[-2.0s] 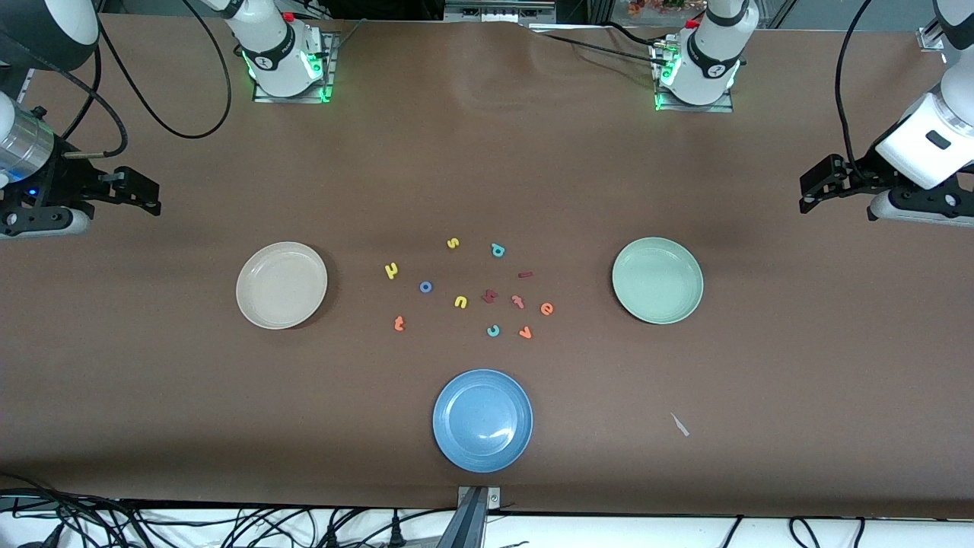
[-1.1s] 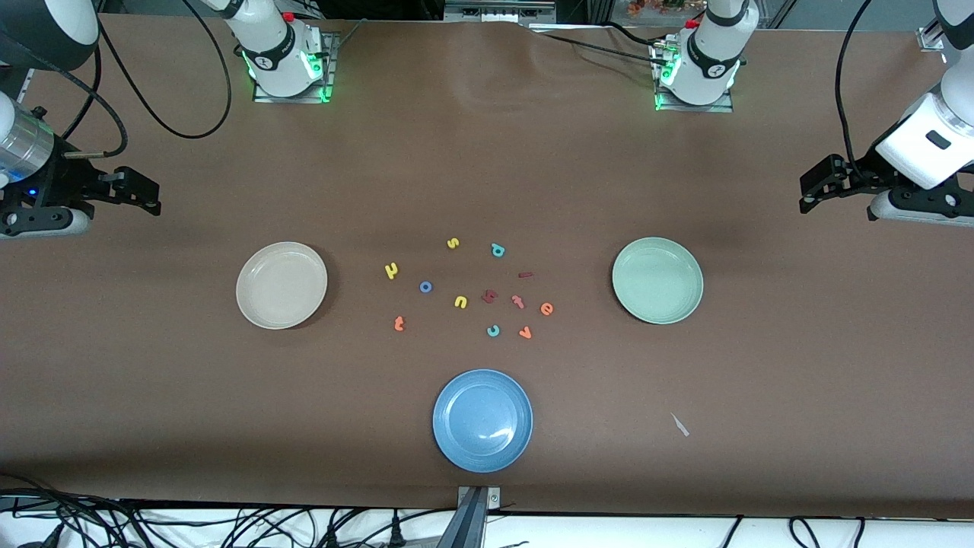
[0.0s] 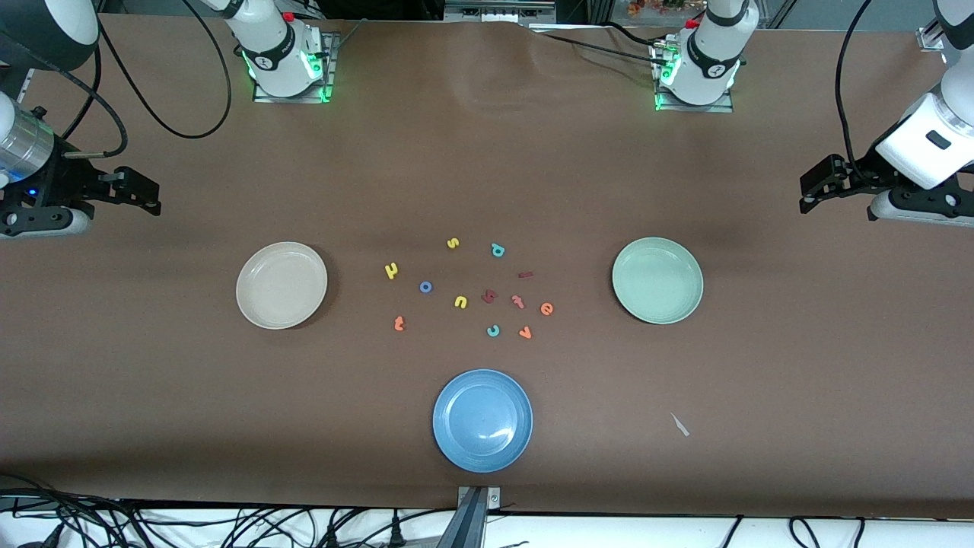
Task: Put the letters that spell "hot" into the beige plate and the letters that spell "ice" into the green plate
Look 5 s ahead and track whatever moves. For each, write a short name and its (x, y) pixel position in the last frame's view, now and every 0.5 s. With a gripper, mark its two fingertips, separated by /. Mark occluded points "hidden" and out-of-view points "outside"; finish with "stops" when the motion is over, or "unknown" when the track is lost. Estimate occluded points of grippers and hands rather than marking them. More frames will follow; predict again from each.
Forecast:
robot's left gripper: (802, 209)/(865, 216) (802, 209)/(865, 216) (802, 209)/(865, 216) (802, 209)/(865, 216) (802, 209)/(865, 216) (802, 209)/(865, 216) (801, 210)/(864, 217) (791, 215)/(852, 223) (747, 235)/(802, 245) (690, 269)/(739, 282) (618, 261)/(661, 281)
robot's right gripper: (95, 213)/(156, 210) (95, 213)/(156, 210) (95, 213)/(156, 210) (95, 213)/(156, 210) (95, 213)/(156, 210) (95, 213)/(156, 210) (95, 213)/(156, 210) (96, 213)/(156, 210) (130, 220)/(189, 213) (210, 234)/(263, 221) (269, 246)/(320, 234)

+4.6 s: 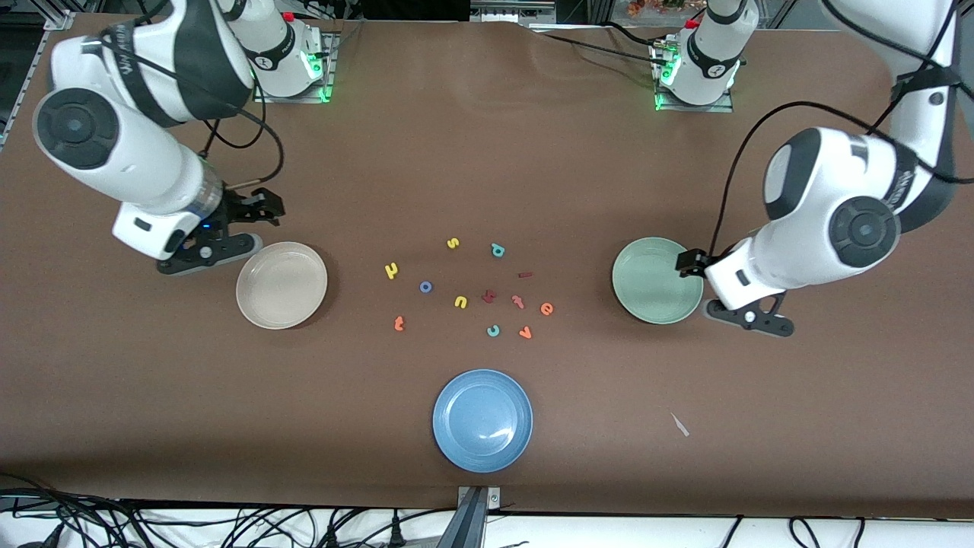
yellow letter h: (391, 269) (391, 269) (391, 269) (391, 269) (391, 269) (391, 269) (391, 269) (391, 269) (391, 269) (383, 275) (330, 287)
robot's left gripper: (683, 271)/(731, 285) (602, 259)/(643, 281) (544, 255)/(568, 290) (520, 249)/(533, 272) (521, 254)/(530, 272) (525, 262)/(533, 279) (525, 268)/(531, 283) (528, 278)/(529, 281) (568, 285)/(569, 288) (638, 298)/(640, 300) (641, 289)/(642, 291)
robot's right gripper: (220, 236)/(273, 222) (277, 249)/(327, 237) (343, 274)/(386, 265) (367, 272)/(408, 266) (369, 271)/(407, 263) (371, 273)/(407, 263) (374, 273)/(403, 265) (380, 272)/(398, 267) (384, 272)/(394, 269) (383, 273)/(393, 270) (319, 287)/(331, 283)

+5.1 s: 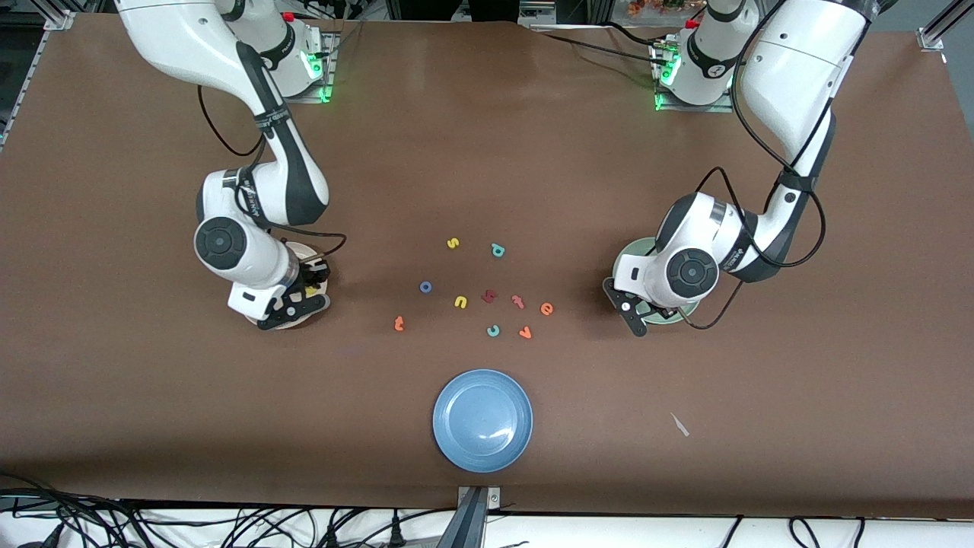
robot's left gripper: (641, 288)/(645, 294) (629, 281)/(650, 313) (591, 281)/(618, 315) (546, 300)/(566, 325) (539, 300)/(557, 323) (538, 299)/(551, 316) (542, 305)/(548, 314) (572, 300)/(579, 309) (625, 279)/(633, 287) (648, 265)/(656, 273) (640, 264)/(647, 271)
robot's right gripper: (304, 289)/(315, 285) (295, 293)/(326, 281) (346, 279)/(385, 271) (380, 281)/(419, 277) (405, 286)/(443, 288) (409, 286)/(443, 289) (413, 287)/(440, 289) (416, 288)/(436, 289) stops

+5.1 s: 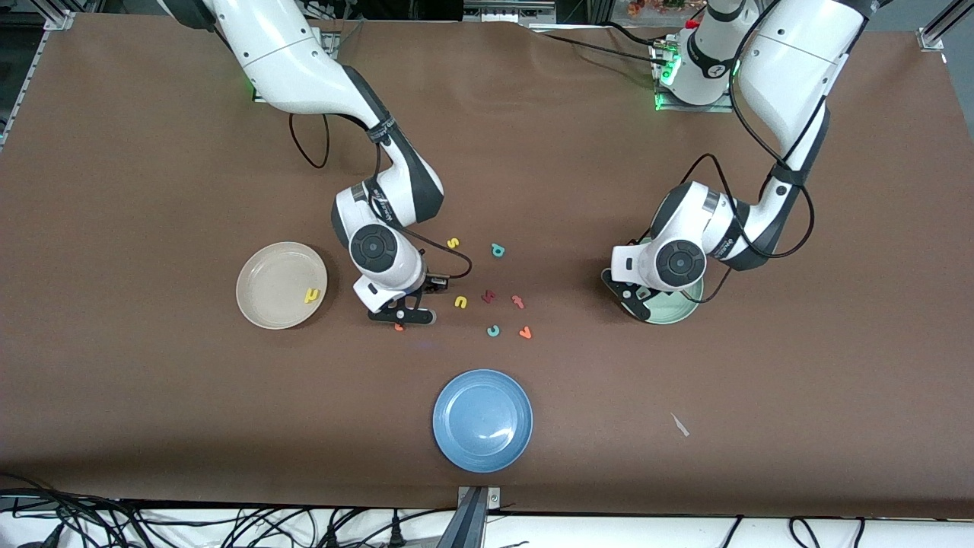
robot's left gripper: (639, 264)/(646, 272) (636, 263)/(649, 277) (636, 255)/(666, 286) (597, 264)/(632, 292) (550, 276)/(592, 289) (521, 297)/(564, 304) (486, 305)/(527, 313) (477, 316)/(513, 324) (481, 321)/(510, 329) (482, 323)/(505, 330) (482, 325)/(500, 330)
robot's right gripper: (416, 288)/(428, 289) (366, 301)/(379, 300) (302, 310)/(315, 306) (280, 305)/(296, 299) (302, 303)/(344, 293) (356, 311)/(396, 309) (379, 317)/(417, 321) (380, 323)/(415, 327) (387, 325)/(410, 327) (389, 326)/(405, 328) (393, 326)/(401, 327)

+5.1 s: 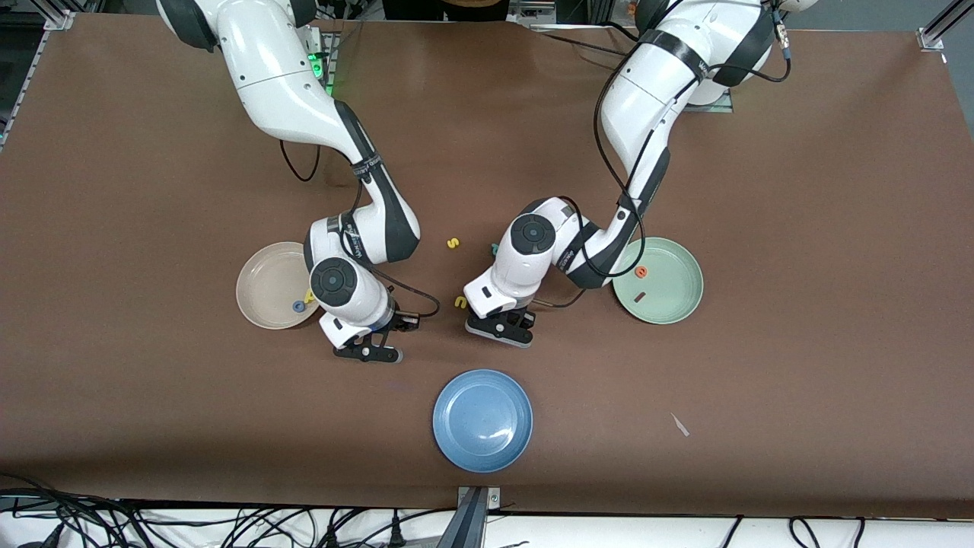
robot's left gripper: (483, 326)/(500, 331) (487, 327)/(497, 331) (486, 329)/(496, 333) (504, 321)/(515, 324) (583, 314)/(594, 319) (640, 276)/(650, 283) (654, 276)/(663, 282) (658, 281)/(675, 292) (674, 278)/(715, 303) (732, 270)/(789, 296) (795, 243)/(860, 264)
robot's right gripper: (393, 326)/(401, 327) (389, 321)/(397, 322) (318, 313)/(326, 312) (282, 299)/(290, 297) (279, 290)/(313, 284) (275, 268)/(319, 261) (226, 254)/(275, 248) (142, 222)/(201, 215) (118, 205)/(179, 201) (92, 195)/(154, 198) (89, 196)/(151, 199)

